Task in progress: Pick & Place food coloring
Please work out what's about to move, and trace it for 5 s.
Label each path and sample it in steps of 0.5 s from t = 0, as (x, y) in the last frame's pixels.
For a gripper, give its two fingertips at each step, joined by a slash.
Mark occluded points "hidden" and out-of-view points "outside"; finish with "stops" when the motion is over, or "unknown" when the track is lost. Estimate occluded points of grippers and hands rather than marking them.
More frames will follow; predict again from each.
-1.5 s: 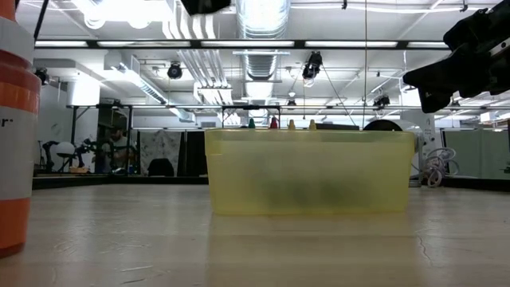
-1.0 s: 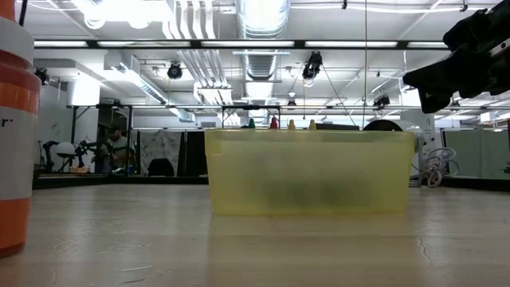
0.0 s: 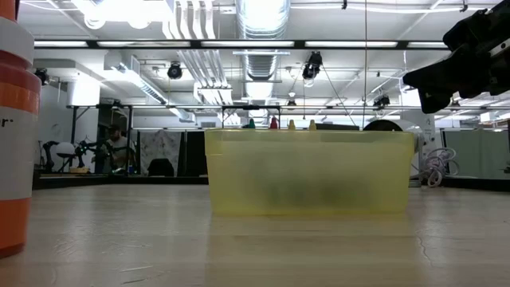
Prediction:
orange food coloring bottle: (15, 132) (15, 132) (15, 132) (15, 132) (15, 132) (15, 132) (12, 131) (114, 83) (226, 47) (252, 74) (245, 112)
robot's left gripper: outside outside (97, 21)/outside (87, 43)/outside (67, 58)/outside (73, 46)/outside (47, 37)/outside (115, 8)/outside (238, 12)/(231, 0) (257, 54)/(254, 48) (242, 93)/(239, 89)

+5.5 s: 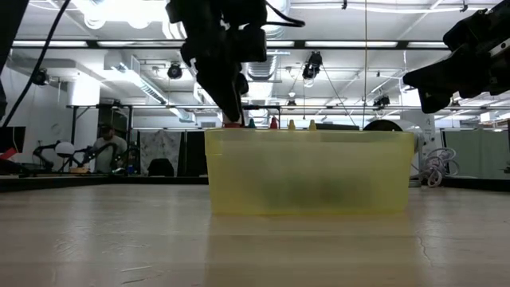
robot's left gripper: (237, 120)/(235, 118) (237, 126)/(236, 124) (241, 128)/(240, 126) (241, 128)/(239, 126) (243, 114)/(242, 111) (245, 105)/(244, 101) (239, 81)/(239, 71) (228, 61)/(227, 54) (198, 54)/(198, 54) (181, 61)/(181, 61) (153, 60)/(153, 60)

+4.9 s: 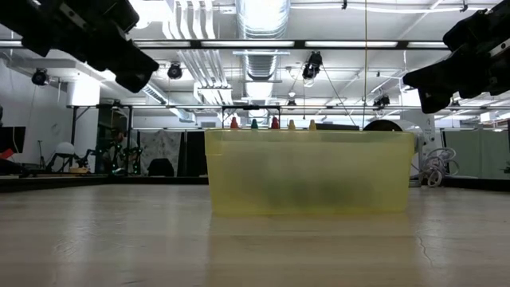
robot's left gripper: (158, 61)/(158, 61) (138, 59)/(138, 59) (124, 58)/(124, 58) (118, 60)/(118, 60) (130, 72)/(130, 72) (130, 79)/(130, 79) (128, 81)/(128, 81) (127, 86)/(127, 86) stops

